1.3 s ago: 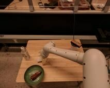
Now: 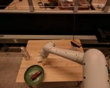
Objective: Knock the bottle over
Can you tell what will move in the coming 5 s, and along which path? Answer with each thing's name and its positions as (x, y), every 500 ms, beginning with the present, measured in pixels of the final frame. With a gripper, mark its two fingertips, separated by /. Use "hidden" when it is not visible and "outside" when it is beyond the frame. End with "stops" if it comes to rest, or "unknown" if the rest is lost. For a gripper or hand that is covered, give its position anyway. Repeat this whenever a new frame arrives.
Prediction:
robot's right gripper: (42, 62)/(39, 52) (42, 62)/(39, 52) (42, 60)/(39, 50) (42, 51)/(37, 41) (42, 50)/(38, 41) (39, 47)/(34, 39) (34, 39)/(32, 36) (29, 38)/(29, 37) (25, 40)/(24, 39) (22, 40)/(22, 40) (21, 41)/(21, 40)

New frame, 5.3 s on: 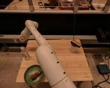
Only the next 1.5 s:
robot's right gripper: (21, 41)/(21, 40) (21, 43)/(20, 42) (19, 45)/(19, 45) (21, 48)/(21, 47)

